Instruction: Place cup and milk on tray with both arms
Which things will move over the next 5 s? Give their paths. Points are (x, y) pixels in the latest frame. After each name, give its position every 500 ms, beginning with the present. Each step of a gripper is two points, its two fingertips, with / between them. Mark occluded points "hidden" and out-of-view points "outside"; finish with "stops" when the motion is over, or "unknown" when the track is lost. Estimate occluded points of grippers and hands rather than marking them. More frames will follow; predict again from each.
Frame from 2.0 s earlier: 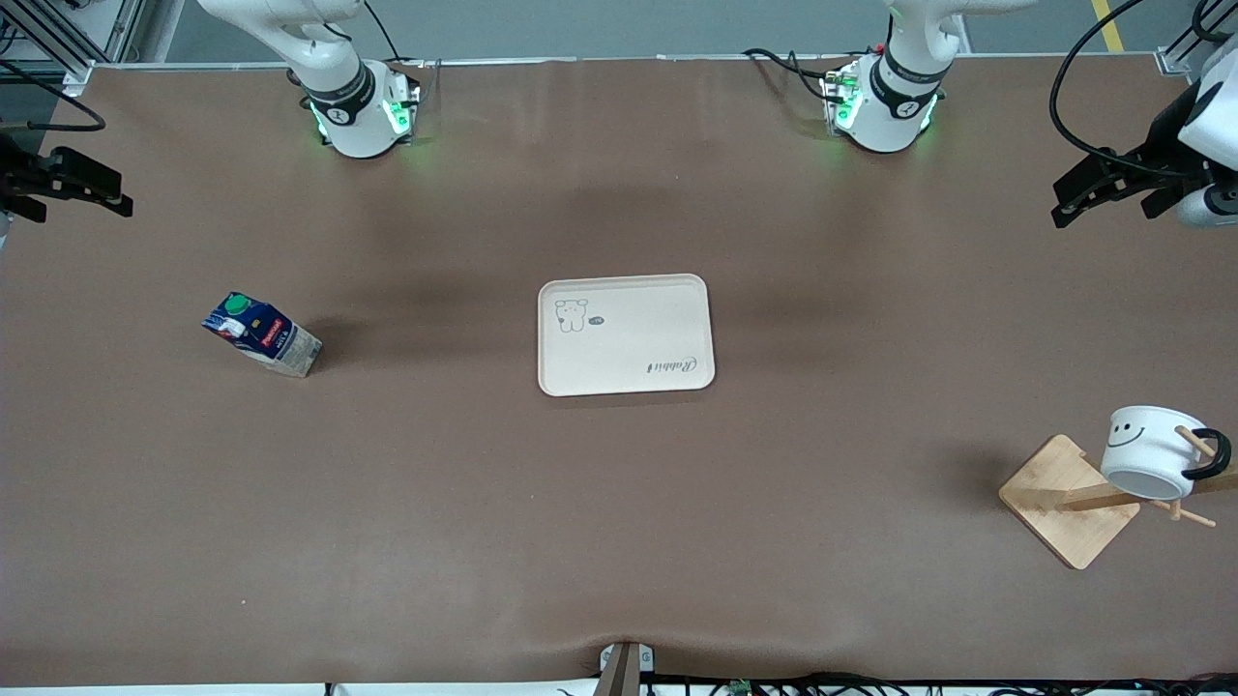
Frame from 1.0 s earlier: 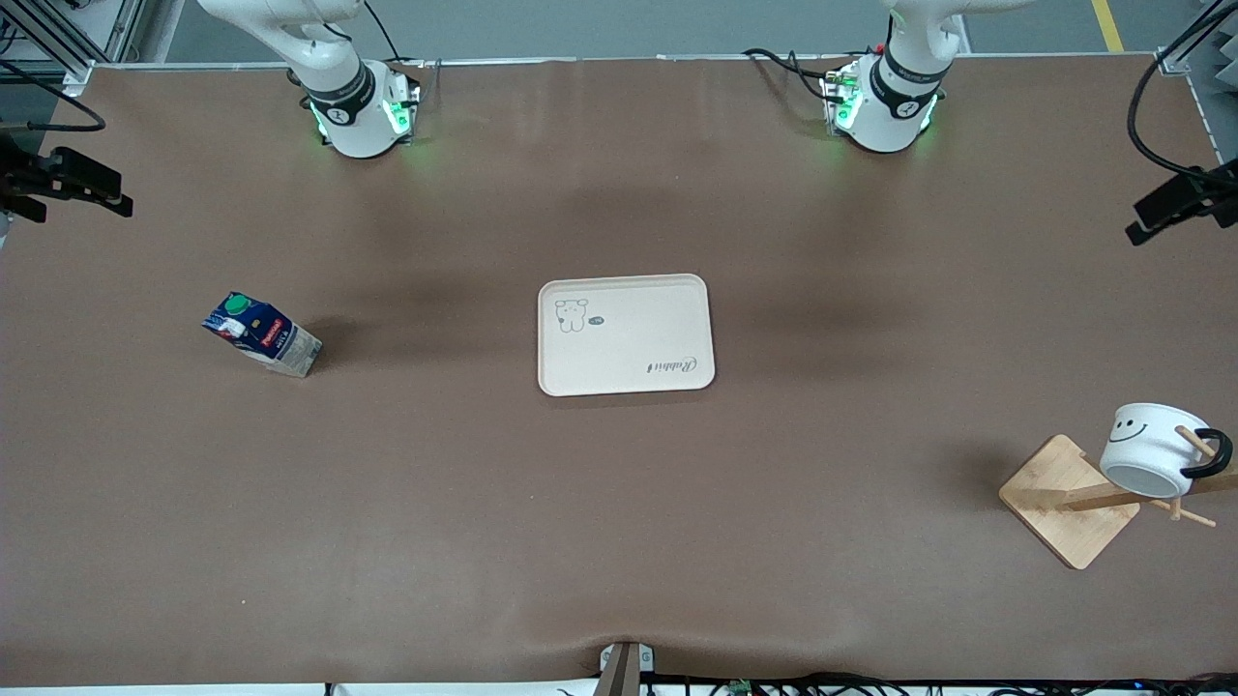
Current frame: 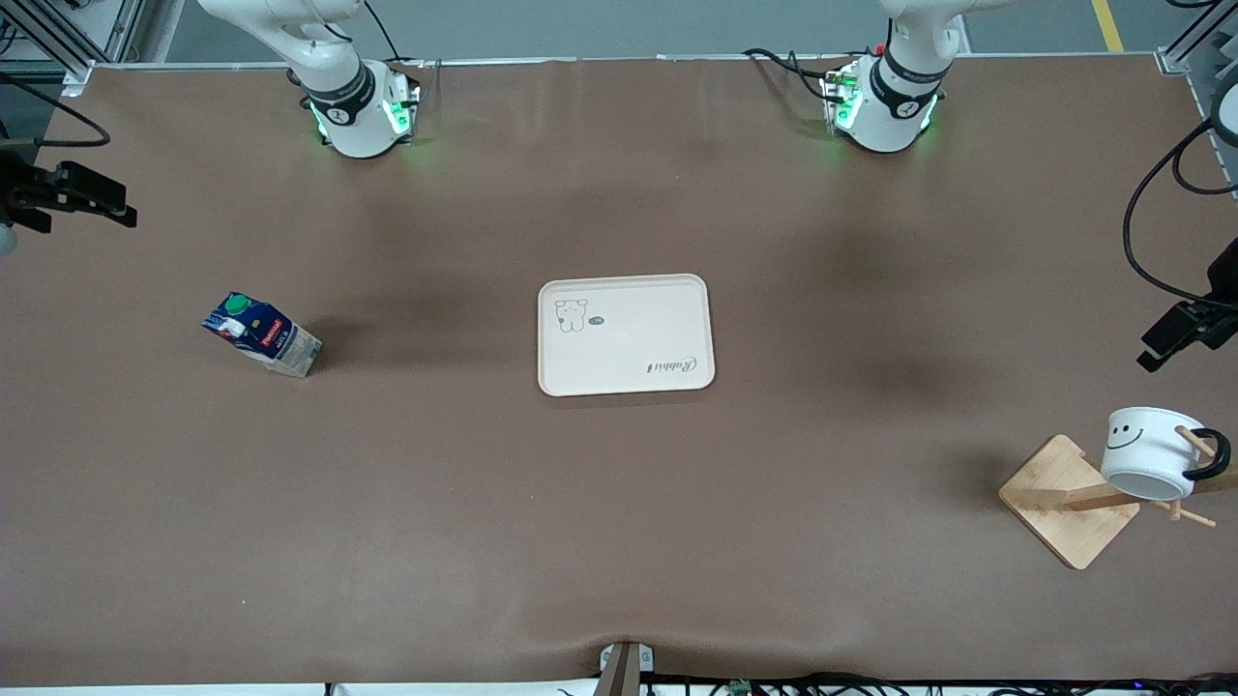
white smiley mug: (1159, 452) (1159, 452) (1159, 454) (1159, 464) (1162, 473) (1149, 472) (1097, 449) (1011, 421) (921, 394) (830, 367) (733, 333)
robot's left gripper: (1148, 366)/(1205, 345) (1135, 404)/(1191, 385) (1121, 433)/(1172, 415) (1111, 457)/(1161, 448) (1111, 465)/(1134, 461) (1098, 465)/(1105, 464) (1063, 434)/(1069, 434) (1013, 404)/(1017, 405) (927, 388)/(931, 388) (810, 357)/(815, 357) (709, 322)/(714, 322)
robot's right gripper: (53, 224)/(132, 219) (53, 240)/(130, 236) (65, 256)/(140, 253) (76, 265)/(149, 261) (51, 283)/(132, 281) (77, 310)/(150, 309) (71, 309)/(144, 305) (144, 292)/(205, 307) (177, 294)/(233, 310) (191, 302)/(244, 318) (209, 315)/(259, 331)

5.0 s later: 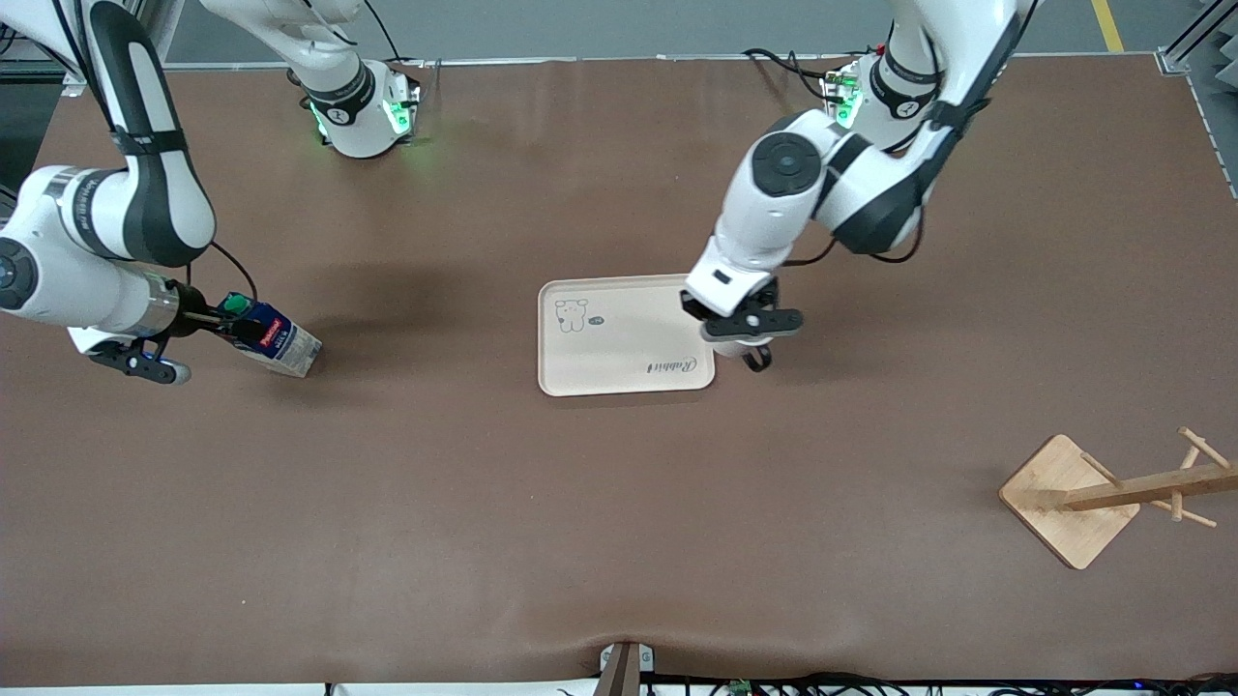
white smiley mug: (733, 333) (689, 315) (681, 311) (679, 309) hidden (679, 309) stops
blue milk carton: (263, 334) (265, 324) (268, 301) (279, 291) (326, 292) (416, 300) (520, 324) (578, 318) stops
robot's left gripper: (709, 322)/(714, 322) (659, 305)/(663, 305) (651, 310)/(657, 310) (637, 317)/(679, 311) (703, 363)/(760, 342) (872, 398)/(940, 377) (974, 374)/(1053, 357) (1018, 341)/(1102, 325) (1029, 296)/(1116, 281) (1028, 261)/(1118, 251) (1061, 242)/(1150, 237)
robot's right gripper: (209, 315)/(259, 331) (225, 319)/(262, 331) (232, 292)/(266, 303) (221, 281)/(258, 291) (284, 285)/(326, 289) (387, 296)/(429, 300) (499, 321)/(539, 323) (550, 307)/(589, 309) (554, 307)/(597, 307) (548, 314)/(602, 312) (546, 301)/(603, 299)

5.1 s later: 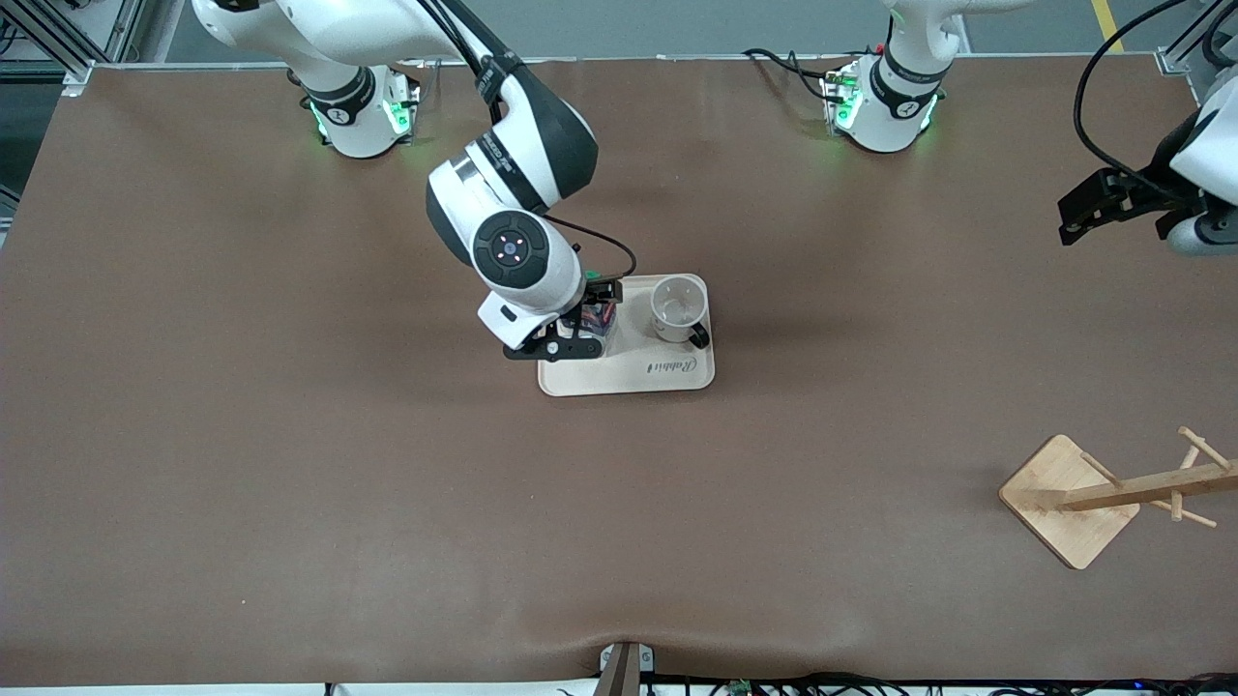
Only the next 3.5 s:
robot's left gripper: (1065, 238)/(1154, 233) (1070, 224)/(1160, 219) (1067, 226)/(1157, 220) (1073, 226)/(1162, 220) (1072, 226)/(1160, 220) (1036, 221)/(1120, 215) stops
robot's right gripper: (544, 300)/(602, 298) (420, 300)/(484, 310) (271, 304)/(345, 314) (129, 285)/(203, 299) (64, 242)/(137, 252) (45, 243)/(119, 249) (7, 228)/(87, 234) (16, 225)/(97, 230)

